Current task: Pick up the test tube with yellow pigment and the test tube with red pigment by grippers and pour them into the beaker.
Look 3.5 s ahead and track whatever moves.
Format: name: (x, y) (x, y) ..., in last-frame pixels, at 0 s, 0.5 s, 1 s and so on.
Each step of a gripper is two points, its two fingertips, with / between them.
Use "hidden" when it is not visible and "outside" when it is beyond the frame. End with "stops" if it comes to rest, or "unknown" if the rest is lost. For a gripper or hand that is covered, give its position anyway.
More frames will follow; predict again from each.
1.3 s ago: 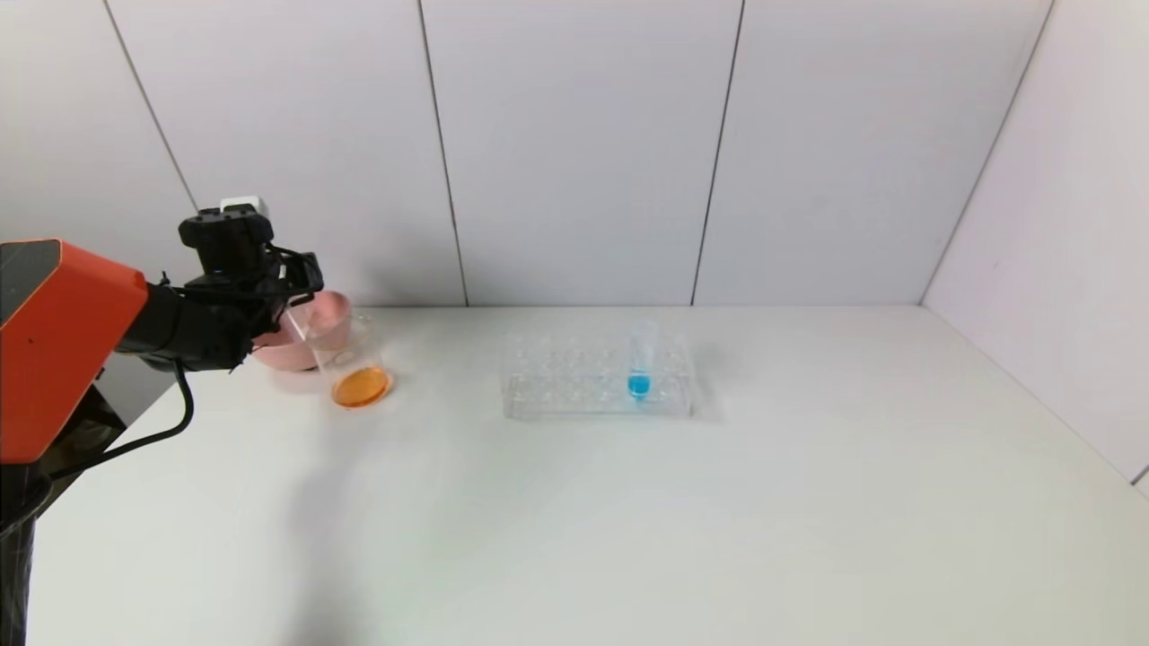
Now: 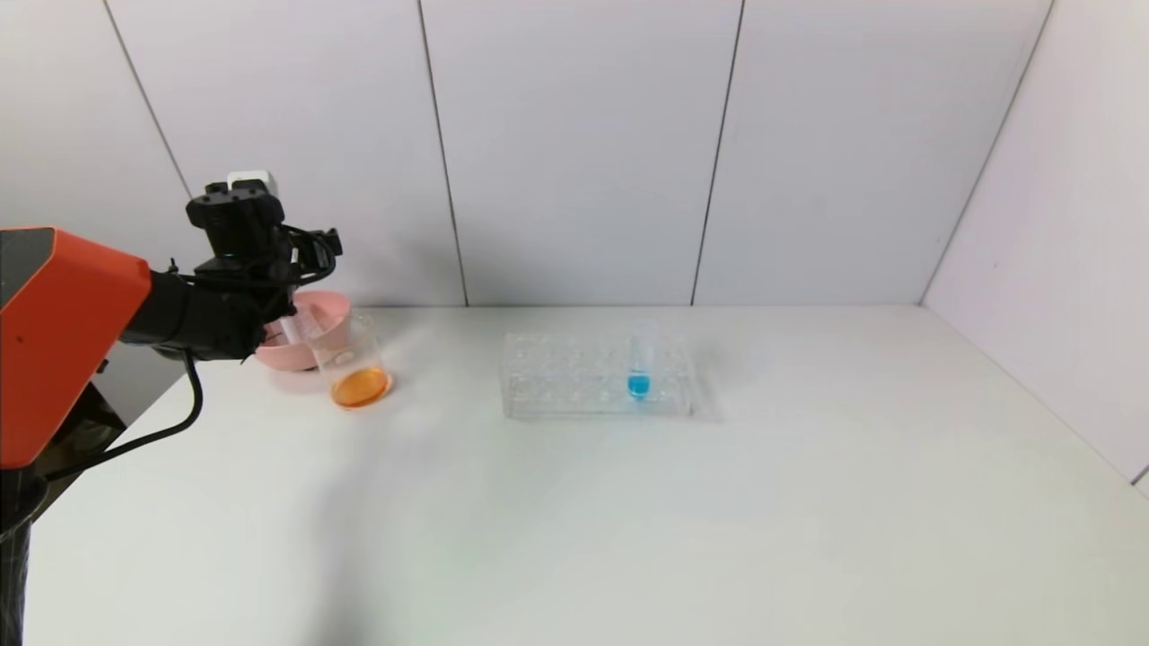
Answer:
robot's left gripper: (253, 245)/(327, 235) (271, 220)/(350, 214) (230, 208)/(325, 211) outside/(137, 226) outside outside outside outside

